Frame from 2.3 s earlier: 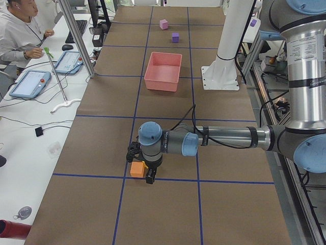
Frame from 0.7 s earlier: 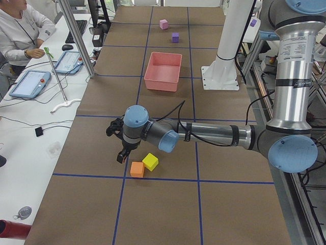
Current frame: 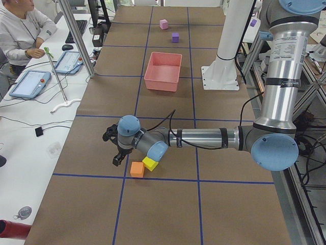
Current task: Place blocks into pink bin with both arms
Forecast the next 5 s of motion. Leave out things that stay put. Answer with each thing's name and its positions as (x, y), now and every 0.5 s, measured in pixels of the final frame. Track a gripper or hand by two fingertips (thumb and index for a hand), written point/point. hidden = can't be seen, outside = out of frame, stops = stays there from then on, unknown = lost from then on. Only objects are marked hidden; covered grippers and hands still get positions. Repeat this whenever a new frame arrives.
orange block: (137, 169) (137, 169) (137, 169) (134, 166) (130, 160) (125, 154) (135, 126) (147, 92) (157, 72) (159, 76) hidden
robot's left gripper: (119, 163)/(130, 150) (124, 169)/(130, 154) (128, 173)/(133, 158) (134, 178)/(139, 164) (136, 176)/(140, 166) (126, 161)/(129, 151) (123, 124)/(125, 115) (143, 87)/(145, 79) (158, 72)/(160, 64) (158, 74)/(161, 62) (146, 91)/(151, 80)
robot's right gripper: (157, 2)/outside (157, 2)/outside (157, 2)/outside (157, 2)/outside (157, 2)/outside (156, 2)/outside (157, 2)/outside (157, 2)/outside (157, 2)/outside (156, 3)/outside (157, 9)/(156, 5)

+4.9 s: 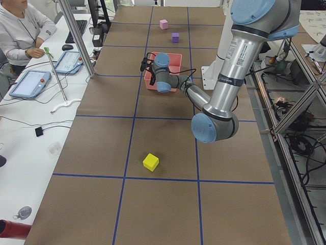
purple block: (175, 38) (175, 38) (175, 38) (175, 38) (175, 38) (174, 39) (165, 40) (158, 42) (159, 52) (159, 62) (159, 67)
hand on the left: (42, 50)/(44, 52) (42, 50)/(44, 52) (42, 50)/(44, 52) (42, 50)/(44, 52) (42, 50)/(44, 52) (42, 49)/(44, 52) (41, 49)/(42, 51) (38, 46)/(39, 47) (31, 31)/(31, 30) (23, 16)/(23, 12) (18, 8)/(17, 3)
robot's left gripper: (148, 87)/(153, 76) (133, 111)/(142, 100) (127, 122)/(137, 110) (127, 122)/(137, 111) (127, 123)/(137, 111) (128, 123)/(138, 111) (128, 124)/(138, 112) (128, 124)/(138, 112) (128, 125)/(137, 113) (131, 134)/(140, 122) (136, 154)/(145, 141)
robot's right gripper: (157, 7)/(155, 3) (160, 21)/(160, 17) (168, 32)/(167, 28) (173, 39)/(173, 34) (176, 42)/(175, 36) (174, 42)/(174, 38) (165, 42)/(165, 40) (157, 44)/(158, 44) (157, 49)/(159, 47) (157, 44)/(159, 40) (153, 34)/(154, 29)

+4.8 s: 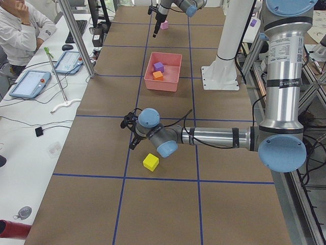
yellow block: (151, 162) (151, 162) (151, 162) (151, 162) (151, 162) (151, 162) (151, 145) (151, 116) (151, 86) hidden hidden
robot's left gripper: (133, 145)/(142, 132) (140, 162)/(150, 149) (145, 164)/(154, 152) (147, 168)/(155, 155) (146, 168)/(155, 155) (146, 167)/(154, 156) (140, 152)/(146, 144) (132, 112)/(136, 104) (142, 79)/(145, 71) (158, 71)/(161, 63) (164, 78)/(168, 66)
robot's right gripper: (154, 39)/(156, 34) (153, 28)/(153, 23) (155, 23)/(154, 18) (155, 23)/(154, 18) (155, 23)/(154, 18) (154, 22)/(154, 17) (153, 16)/(151, 12) (156, 15)/(154, 10) (159, 18)/(157, 13) (161, 19)/(159, 14) (164, 19)/(161, 14)

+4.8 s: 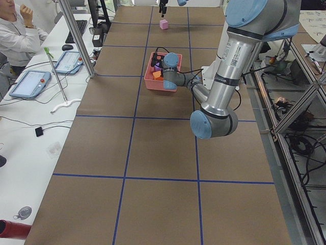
pink block: (164, 24) (164, 24) (164, 24) (164, 24) (164, 24) (163, 24) (161, 25) (159, 27) (156, 28) (153, 30) (159, 47)
robot's left gripper: (162, 75)/(166, 63) (165, 82)/(169, 70) (166, 83)/(170, 71) (165, 83)/(170, 71) (165, 83)/(170, 71) (165, 84)/(169, 72) (165, 84)/(169, 72) (155, 93)/(161, 82) (142, 110)/(151, 99) (127, 128)/(139, 118) (126, 138)/(138, 127)
robot's right gripper: (163, 18)/(160, 14) (165, 19)/(162, 15) (165, 21)/(162, 16) (165, 23)/(162, 19) (165, 25)/(163, 20) (166, 27)/(163, 22) (163, 28)/(161, 25) (156, 26)/(156, 24) (155, 26)/(155, 26) (154, 31)/(155, 31) (159, 46)/(160, 45)

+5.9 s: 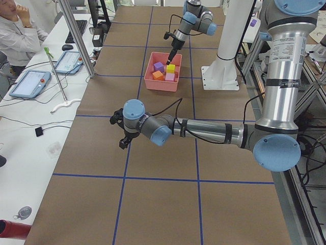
hand on the left: (16, 10)/(17, 6) (17, 10)/(18, 6) (16, 10)/(17, 6) (20, 12)/(20, 8) (35, 19)/(38, 18) (51, 27)/(56, 28) (59, 37)/(65, 37) (66, 47)/(72, 47) stops
robot's left gripper: (126, 147)/(137, 135) (130, 153)/(140, 140) (139, 174)/(146, 158) (149, 192)/(154, 174) (150, 192)/(154, 174) (143, 182)/(148, 165) (144, 178)/(149, 161) (150, 179)/(155, 162) stops
robot's right gripper: (167, 66)/(170, 63) (159, 59)/(162, 54) (145, 40)/(147, 35) (143, 26)/(143, 20) (146, 17)/(145, 12) (154, 9)/(153, 4) (163, 5)/(161, 0) (167, 4)/outside (168, 5)/outside (168, 5)/(167, 1) (166, 6)/(165, 2)

